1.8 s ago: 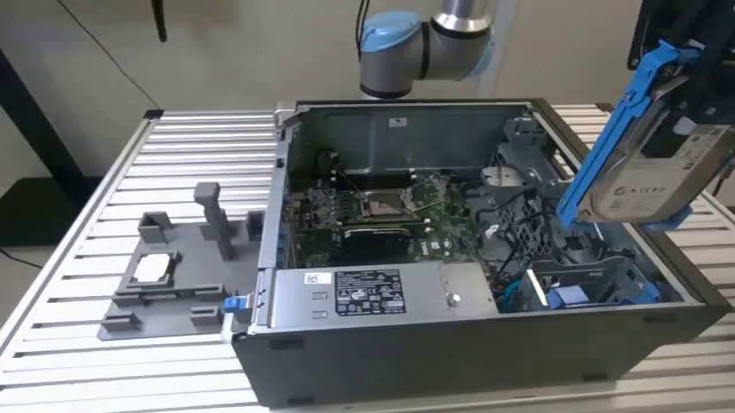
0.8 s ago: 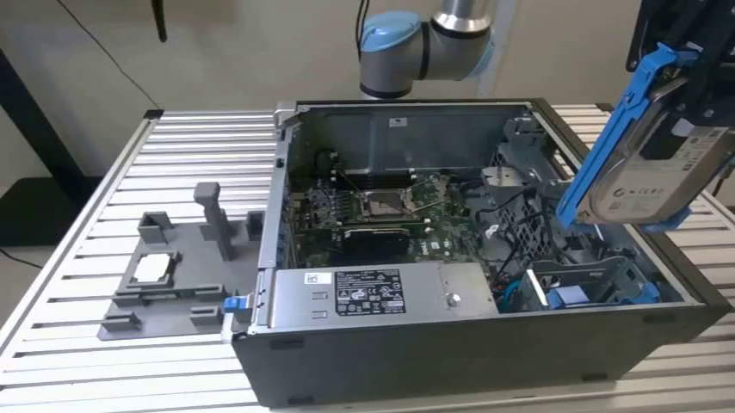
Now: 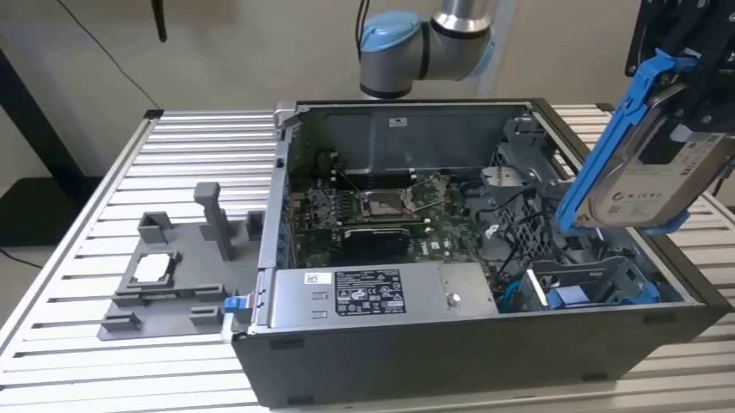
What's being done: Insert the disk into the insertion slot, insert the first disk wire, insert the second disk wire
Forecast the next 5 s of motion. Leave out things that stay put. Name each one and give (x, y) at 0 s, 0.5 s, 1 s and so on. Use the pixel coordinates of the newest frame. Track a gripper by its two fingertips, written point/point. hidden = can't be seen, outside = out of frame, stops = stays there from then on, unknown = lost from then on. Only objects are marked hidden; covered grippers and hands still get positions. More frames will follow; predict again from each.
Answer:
hard disk in blue caddy: (661, 153) (659, 160) (658, 164) (657, 165) (657, 165) (655, 168) (651, 174) (647, 181) (645, 184) (643, 186) (639, 192)
gripper: (634, 144)/(651, 161) (632, 150)/(650, 168) (631, 155)/(648, 173) (631, 155)/(648, 173) (630, 155)/(648, 173) (629, 158)/(646, 176) (625, 165)/(641, 183) (620, 172)/(636, 190) (619, 174)/(635, 192) (618, 175)/(634, 194) (613, 183)/(629, 201)

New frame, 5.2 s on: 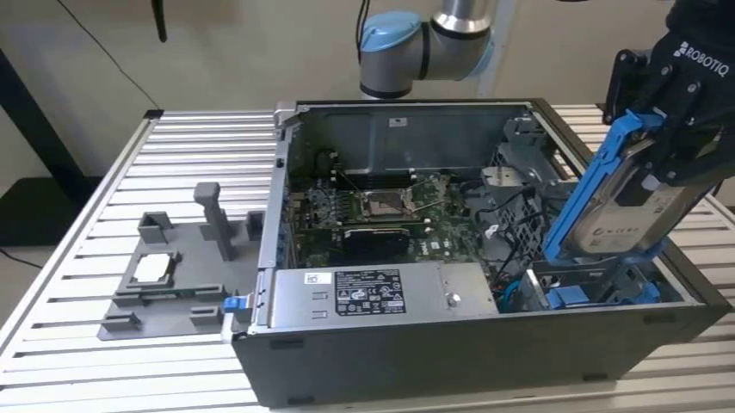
hard disk in blue caddy: (637, 195) (634, 198) (631, 204) (627, 212) (622, 220) (620, 223) (616, 226) (618, 224) (619, 221) (619, 223) (618, 227)
gripper: (611, 185)/(626, 203) (606, 187)/(621, 205) (606, 194)/(620, 212) (603, 202)/(617, 220) (601, 209)/(615, 227) (598, 215)/(612, 233) (596, 218)/(609, 236) (599, 214)/(613, 232) (600, 210)/(614, 229) (601, 211)/(615, 229) (598, 217)/(611, 235)

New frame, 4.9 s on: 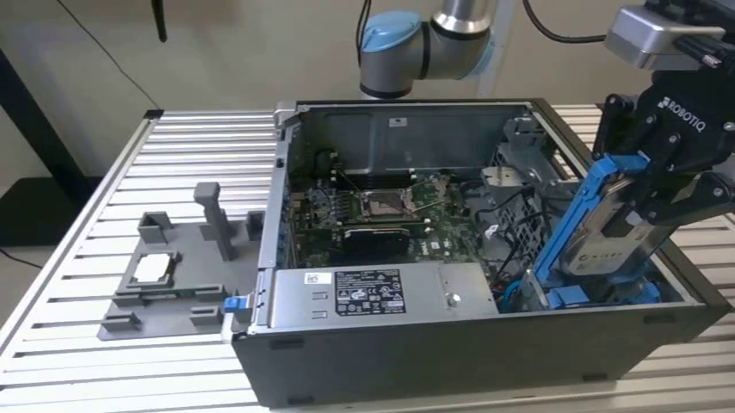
hard disk in blue caddy: (618, 226) (617, 232) (614, 237) (611, 241) (605, 252) (603, 255) (602, 254) (600, 248) (593, 259) (583, 282) (573, 304)
gripper: (598, 215)/(612, 234) (596, 221)/(609, 240) (592, 228)/(605, 246) (590, 231)/(603, 249) (590, 230)/(603, 250) (588, 222)/(609, 252) (586, 218)/(606, 248) (586, 219)/(598, 239) (582, 213)/(597, 238) (585, 208)/(601, 235) (583, 202)/(603, 235)

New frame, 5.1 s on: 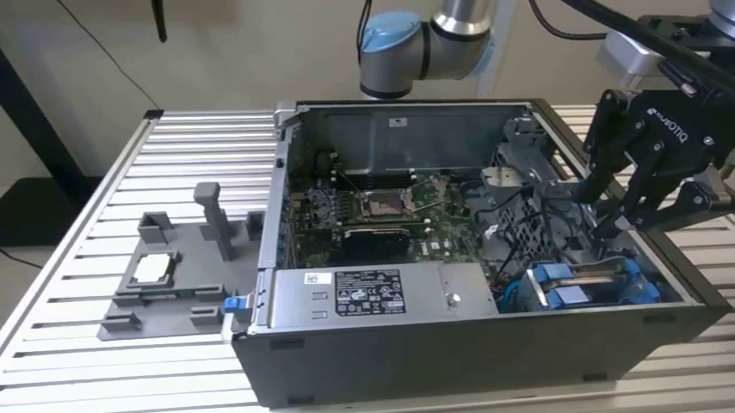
gripper: (583, 202)/(603, 234) (584, 199)/(603, 232) (586, 192)/(604, 225) (588, 183)/(605, 216) (590, 175)/(606, 208) (592, 170)/(607, 204) stops

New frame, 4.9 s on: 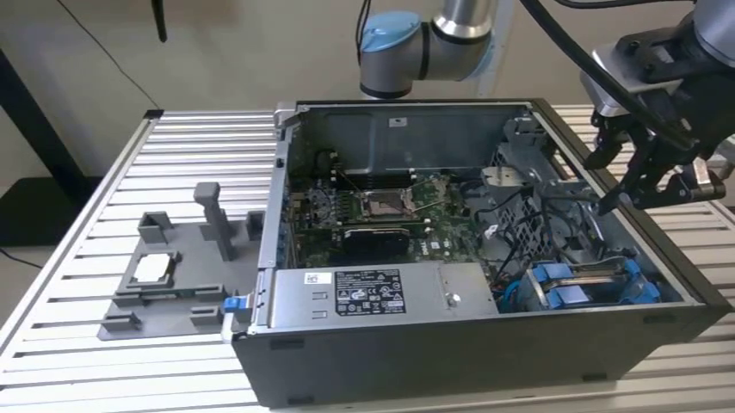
gripper: (594, 168)/(609, 201) (597, 169)/(613, 203) (601, 179)/(619, 211) (602, 188)/(623, 220) (600, 197)/(616, 221) (598, 197)/(613, 220) (598, 198)/(609, 215) (607, 208)/(612, 216) (612, 211)/(617, 218) (612, 215)/(618, 222) (611, 218)/(617, 225)

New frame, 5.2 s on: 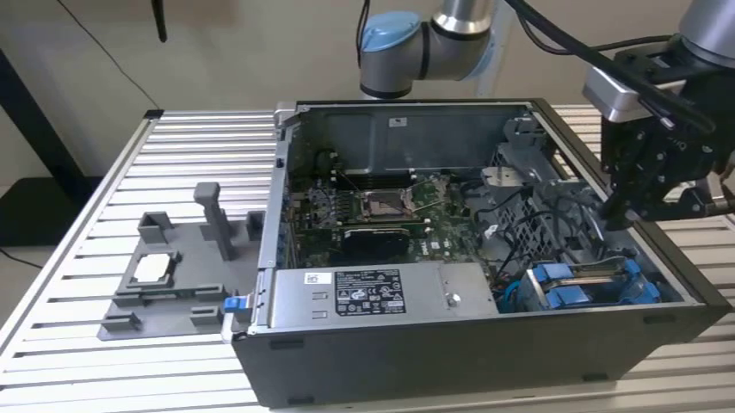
gripper: (610, 219)/(616, 226) (607, 222)/(612, 229) (605, 225)/(610, 232) (605, 225)/(610, 232) (605, 226)/(610, 233) (606, 228)/(611, 235) (606, 229)/(611, 236) (605, 229)/(611, 236) (604, 231)/(609, 238) (603, 234)/(608, 241) (601, 239)/(606, 246)

